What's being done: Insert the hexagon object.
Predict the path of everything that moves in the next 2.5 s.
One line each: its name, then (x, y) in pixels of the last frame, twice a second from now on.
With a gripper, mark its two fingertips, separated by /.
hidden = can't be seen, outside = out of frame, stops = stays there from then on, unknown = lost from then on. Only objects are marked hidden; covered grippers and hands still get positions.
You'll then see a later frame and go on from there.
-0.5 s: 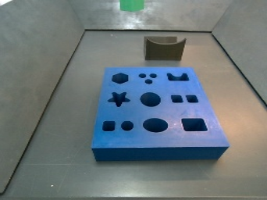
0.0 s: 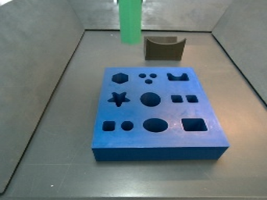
green hexagonal peg: (131, 12) (128, 37) (126, 61) (124, 61) (123, 61) (121, 61)
robot gripper: (117, 4)/(143, 4) (116, 35)/(140, 35) (116, 59)/(137, 59) (114, 60)/(135, 60) (112, 60)/(133, 60) (111, 61)/(131, 61)

